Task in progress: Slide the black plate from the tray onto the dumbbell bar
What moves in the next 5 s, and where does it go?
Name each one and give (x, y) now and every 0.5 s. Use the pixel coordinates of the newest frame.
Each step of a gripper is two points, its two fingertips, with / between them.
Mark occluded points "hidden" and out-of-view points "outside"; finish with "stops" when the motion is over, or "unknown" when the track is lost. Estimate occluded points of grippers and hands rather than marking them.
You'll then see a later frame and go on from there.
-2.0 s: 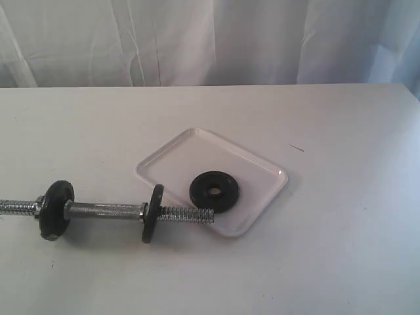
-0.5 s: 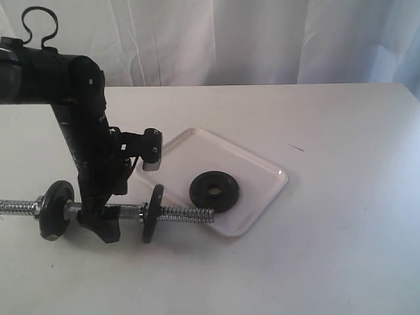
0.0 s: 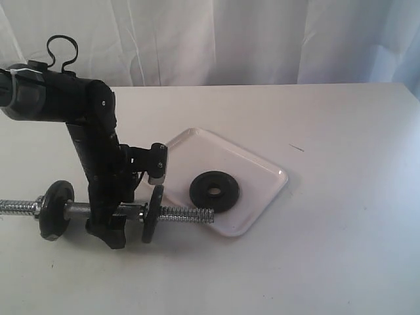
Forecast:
chrome dumbbell bar with plates: (104, 211) (104, 210) (106, 202) (108, 193) (105, 186) (88, 203) (77, 210) (82, 201) (57, 195) (38, 195) (39, 196)
robot's left gripper: (125, 203)/(120, 249) (121, 206)/(115, 236) (121, 210)/(119, 226) (121, 192)/(121, 209) (120, 172)/(125, 188) (96, 196)/(102, 213) (86, 200)/(94, 218) (90, 193)/(100, 209) (53, 187)/(66, 201) (41, 188)/(54, 201) (41, 188)/(55, 201)
robot's right gripper: outside outside outside outside outside outside outside (385, 26)/(385, 26) (234, 140)/(273, 131) (184, 173)/(227, 150) (182, 191)/(227, 164)

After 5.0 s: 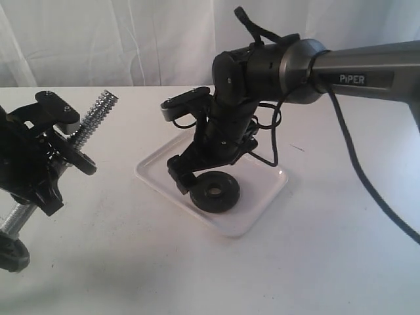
chrome dumbbell bar with plates: (39, 196) (39, 196) (39, 196) (39, 195) (39, 195) (39, 195) (39, 195) (39, 194) (39, 194) (43, 203) (48, 214)
black weight plate: (215, 192) (215, 192) (215, 192) (216, 192) (222, 197) (230, 205) (239, 213) (241, 215) (231, 214) (221, 194) (210, 168)
white rectangular tray: (212, 180) (212, 180) (212, 180) (212, 180) (213, 181) (217, 186) (220, 191) (221, 192) (219, 196) stops
robot's left gripper: (41, 188)/(55, 201) (41, 188)/(55, 201) (40, 188)/(54, 201) (40, 187)/(54, 201) (39, 187)/(53, 200) (39, 187)/(53, 200) (39, 187)/(53, 200) (40, 186)/(54, 199) (40, 185)/(54, 199) (45, 185)/(58, 199) (45, 218)/(53, 235)
robot's right gripper: (182, 191)/(227, 164) (182, 191)/(227, 166) (187, 202)/(230, 176) (191, 205)/(232, 179) (197, 209)/(238, 185) (206, 220)/(247, 195) (217, 236)/(258, 208) (218, 238)/(258, 209) (208, 236)/(251, 210) (200, 202)/(244, 195) (191, 153)/(227, 163)

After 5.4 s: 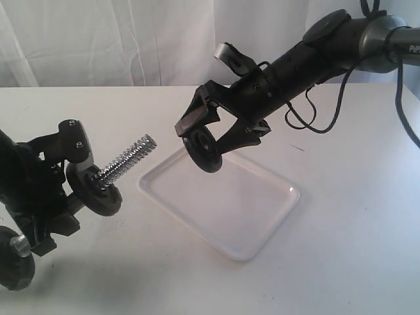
chrome dumbbell bar with plates: (52, 223) (59, 222) (62, 220) (62, 219) (65, 217) (69, 214) (72, 209) (75, 204) (75, 199) (92, 170) (106, 146)
black weight plate: (202, 148) (190, 137) (180, 141) (172, 148) (171, 148) (171, 146) (153, 154) (132, 165) (124, 162) (135, 138) (149, 122)
robot's left gripper: (67, 212)/(73, 230) (75, 213)/(81, 230) (78, 211)/(83, 228) (78, 208)/(83, 226) (80, 207)/(85, 225) (88, 204)/(93, 222) (91, 187)/(97, 204) (90, 190)/(96, 208) (90, 190)/(97, 207) (105, 164)/(114, 178) (121, 132)/(130, 144)
robot's right gripper: (177, 134)/(212, 151) (169, 108)/(205, 130) (145, 122)/(185, 141) (146, 131)/(183, 150) (144, 128)/(181, 147) (143, 128)/(180, 148) (122, 120)/(159, 140) (116, 111)/(155, 135) (149, 24)/(174, 48) (206, 39)/(206, 39) (222, 48)/(222, 48)

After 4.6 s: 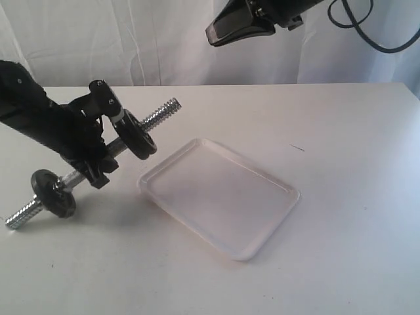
chrome dumbbell bar with plates: (96, 163) (108, 142) (119, 136) (126, 136) (131, 139) stops
black weight plate: (138, 133) (152, 119) (162, 119) (166, 118) (172, 120) stops
robot's left gripper: (108, 153)/(117, 166) (124, 132)/(133, 143) (133, 127)/(142, 137) (142, 131)/(153, 140) (146, 133)/(156, 142) (147, 135)/(158, 143) (148, 136)/(159, 143) (150, 135)/(163, 141) (151, 111)/(168, 118) (146, 106)/(148, 107) (137, 74)/(139, 74)
robot's right gripper: (208, 41)/(208, 41) (225, 46)/(225, 46) (233, 17)/(233, 17) (236, 8)/(236, 8) (236, 7)/(236, 7) (236, 7)/(236, 7) (236, 7)/(236, 7) (236, 7)/(236, 7) (236, 7)/(236, 7) (237, 4)/(237, 4) (263, 17)/(263, 17)

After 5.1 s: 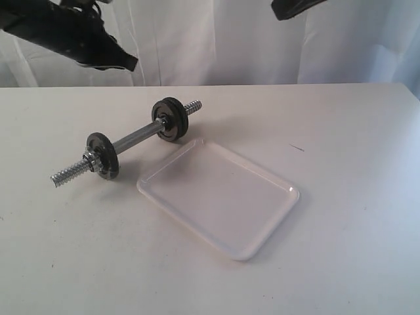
robot's left gripper: (125, 62)/(127, 63) (21, 85)/(24, 86) outside outside outside outside outside outside outside outside outside
robot's right gripper: (278, 13)/(278, 13) (350, 46)/(350, 46) (395, 154)/(395, 154) outside outside outside outside stops

